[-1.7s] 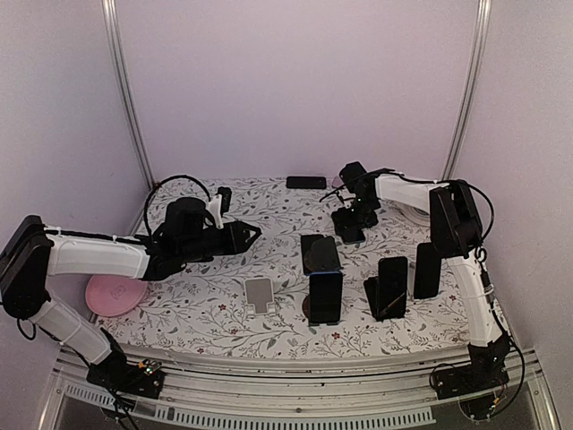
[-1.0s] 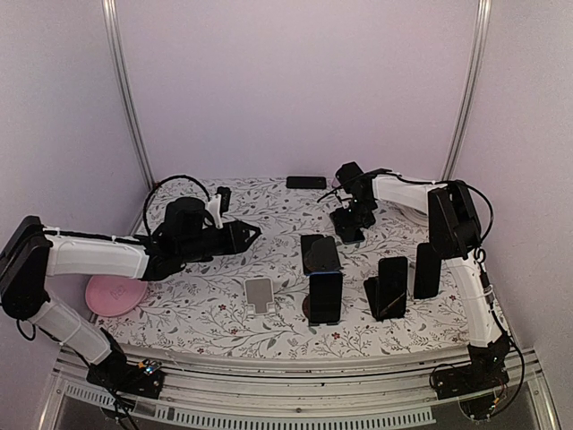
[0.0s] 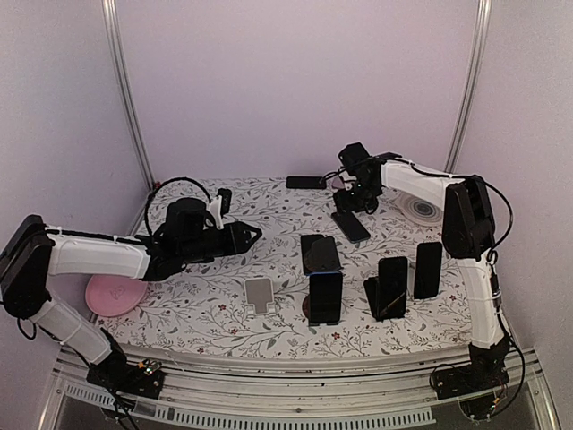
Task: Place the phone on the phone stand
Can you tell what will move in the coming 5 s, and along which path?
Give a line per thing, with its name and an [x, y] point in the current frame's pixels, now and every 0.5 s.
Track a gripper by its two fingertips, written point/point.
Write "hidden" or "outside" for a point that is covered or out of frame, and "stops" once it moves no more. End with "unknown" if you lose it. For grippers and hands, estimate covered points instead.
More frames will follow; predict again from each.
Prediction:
black phone: [350, 227] [350, 227] [350, 227] [350, 227] [350, 227] [349, 226] [349, 226] [345, 224] [344, 215] [332, 209] [317, 207]
robot's left gripper: [251, 235]/[261, 233] [251, 235]/[260, 233] [252, 235]/[261, 233] [254, 232]/[263, 229] [259, 228]/[267, 224] [259, 230]/[266, 226] [262, 232]/[269, 228] [266, 229]/[272, 224] [272, 226]/[278, 220] [284, 217]/[291, 209] [294, 211]/[301, 202]
robot's right gripper: [340, 212]/[361, 208] [343, 232]/[369, 225] [342, 232]/[363, 226] [338, 230]/[355, 225] [337, 231]/[362, 224] [341, 231]/[365, 226] [341, 231]/[361, 226] [338, 227]/[359, 223] [338, 222]/[359, 218] [323, 212]/[345, 206] [307, 212]/[329, 205]

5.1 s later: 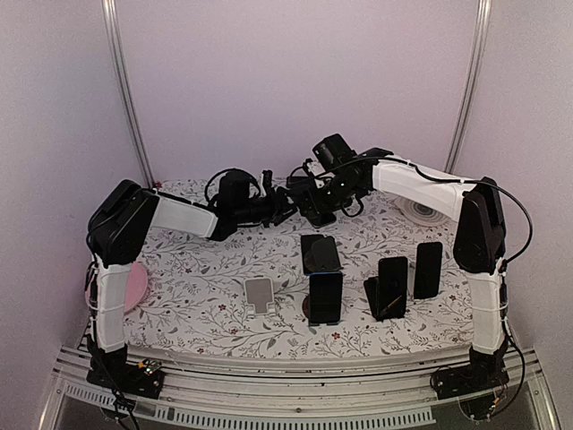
black phone: [313, 207] [311, 207] [297, 208] [282, 196] [285, 186] [288, 193] [291, 201] [293, 208] [291, 225] [296, 244] [300, 255]
robot's left gripper: [297, 208]/[303, 199] [304, 197]/[305, 196] [288, 196]/[288, 195] [271, 183]/[271, 182] [272, 176]/[272, 176] [277, 171]/[277, 171] [273, 177]/[271, 170] [269, 199]/[270, 197] [268, 209]/[272, 217] [269, 216]/[271, 228] [280, 239]/[279, 248]
robot's right gripper: [304, 212]/[326, 205] [303, 213]/[327, 205] [307, 195]/[337, 187] [321, 191]/[340, 191] [315, 199]/[321, 203] [307, 204]/[308, 206] [305, 210]/[306, 211] [314, 224]/[315, 224] [318, 236]/[319, 235] [324, 249]/[325, 248] [329, 259]/[329, 258]

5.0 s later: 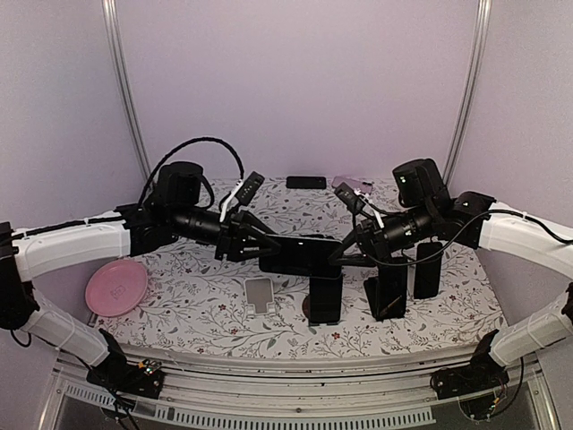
black phone: [300, 256] [301, 262] [298, 260] [290, 232] [282, 206] [281, 199] [282, 201] [282, 206] [276, 211] [267, 218] [262, 234]
robot's left gripper: [280, 242]/[279, 250] [282, 254]/[281, 255] [280, 259]/[280, 260] [266, 230]/[266, 230] [260, 209]/[259, 209] [261, 207]/[260, 207] [264, 209]/[263, 209] [264, 216]/[265, 219] [249, 212]/[254, 219] [223, 215]/[235, 220] [206, 225]/[222, 222]
robot's right gripper: [330, 260]/[330, 259] [331, 261]/[331, 260] [320, 246]/[323, 234] [316, 220]/[325, 211] [312, 197]/[312, 198] [311, 194]/[311, 194] [308, 201]/[309, 201] [310, 191]/[310, 191] [301, 191]/[302, 191] [286, 195]/[287, 195] [276, 216]/[277, 214]

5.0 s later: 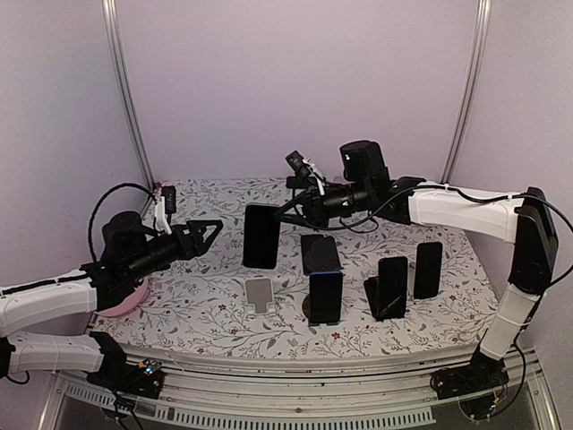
black phone: [261, 236] [257, 245] [255, 248] [255, 252] [252, 239] [250, 234] [250, 251] [252, 264] [255, 271] [257, 277] [258, 281]
robot's left gripper: [206, 227]/[222, 224] [206, 234]/[222, 229] [207, 237]/[222, 233] [207, 240]/[222, 236] [206, 238]/[220, 234] [201, 236]/[216, 231] [199, 235]/[214, 231] [201, 237]/[215, 232] [204, 239]/[218, 235] stops
robot's right gripper: [276, 217]/[276, 216] [268, 226]/[269, 225] [266, 231]/[267, 230] [263, 233]/[264, 232] [263, 223]/[264, 222] [260, 210]/[261, 208] [263, 231]/[263, 229] [264, 243]/[264, 242] [268, 255]/[268, 254] [267, 256]/[267, 255] [269, 260]/[269, 259]

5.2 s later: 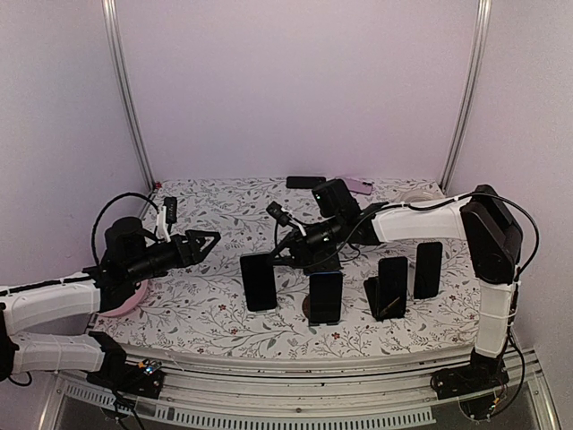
dark gray phone stand: [321, 255] [321, 255] [321, 255] [321, 255] [321, 255] [321, 255] [321, 255] [321, 255] [321, 255] [320, 252] [315, 241]
robot's left gripper: [205, 239]/[219, 236] [205, 239]/[219, 236] [205, 240]/[219, 236] [206, 240]/[220, 237] [205, 240]/[221, 236] [206, 215]/[224, 212] [209, 207]/[228, 204] stops
robot's right gripper: [269, 261]/[269, 259] [269, 260]/[269, 259] [268, 264]/[268, 263] [267, 267]/[270, 261] [265, 267]/[274, 251] [282, 218]/[300, 207] [313, 214]/[340, 208] [309, 236]/[337, 227] [307, 250]/[330, 240] [309, 246]/[328, 238] [304, 232]/[323, 224]

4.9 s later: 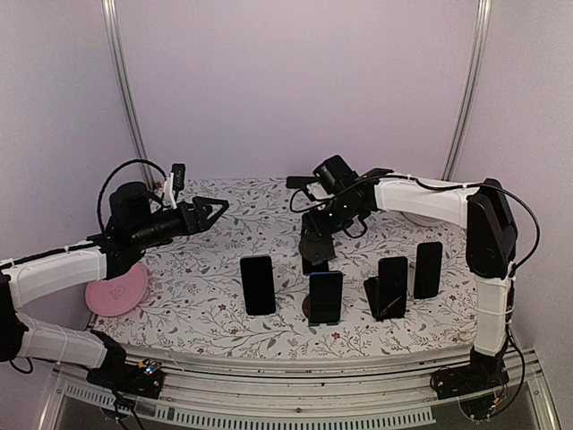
dark gray phone stand: [317, 244] [301, 220] [274, 205] [264, 207] [260, 205] [259, 206] [259, 206] [259, 208] [254, 217] [233, 237] [216, 257]
robot's left gripper: [212, 208]/[227, 204] [231, 204]/[242, 203] [259, 206]/[262, 207] [260, 208]/[262, 208] [262, 210]/[263, 210] [262, 210]/[266, 212] [246, 199]/[255, 203] [257, 210]/[262, 213] [259, 212]/[259, 212] [234, 233]/[234, 233] [216, 259]/[216, 259]
robot's right gripper: [305, 234]/[324, 227] [291, 208]/[311, 203] [267, 190]/[287, 190] [257, 191]/[276, 191] [255, 190]/[274, 190] [254, 191]/[273, 191] [254, 191]/[273, 191] [253, 192]/[271, 192] [251, 194]/[273, 194] [252, 197]/[280, 196] [265, 198]/[292, 196]

